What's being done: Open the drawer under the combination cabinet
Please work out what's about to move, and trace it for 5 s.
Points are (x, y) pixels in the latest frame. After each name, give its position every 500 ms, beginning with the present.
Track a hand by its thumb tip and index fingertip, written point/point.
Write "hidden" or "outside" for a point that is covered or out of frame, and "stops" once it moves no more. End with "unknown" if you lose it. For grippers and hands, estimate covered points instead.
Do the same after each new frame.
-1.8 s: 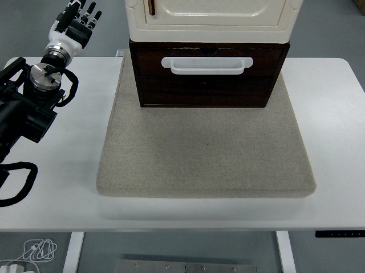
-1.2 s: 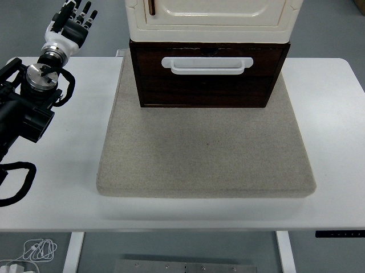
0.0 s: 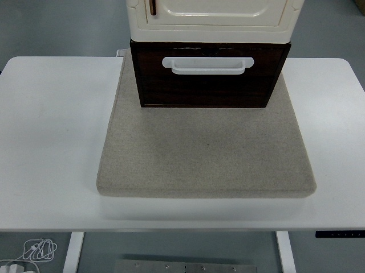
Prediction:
black and white robot hand: outside outside outside outside outside (176, 85)/(181, 52) (189, 89)/(195, 54) (197, 92)/(200, 56) (200, 93)/(199, 58) (199, 96)/(198, 62) (201, 100)/(199, 68)

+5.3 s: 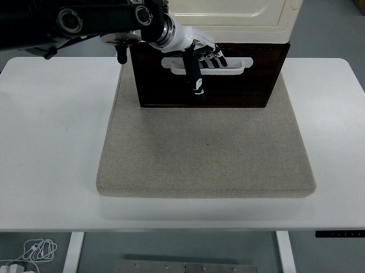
dark wooden drawer with white handle: (209, 63) (209, 64) (210, 66) (210, 68) (211, 70) (212, 74) stops
black and white robot hand: (202, 101)/(200, 69) (203, 104)/(201, 71) (203, 107)/(203, 74) (205, 112)/(206, 79) (206, 116)/(207, 83) (206, 122)/(209, 88) (208, 121)/(210, 88) (208, 126)/(212, 92) (218, 125)/(224, 89) outside outside

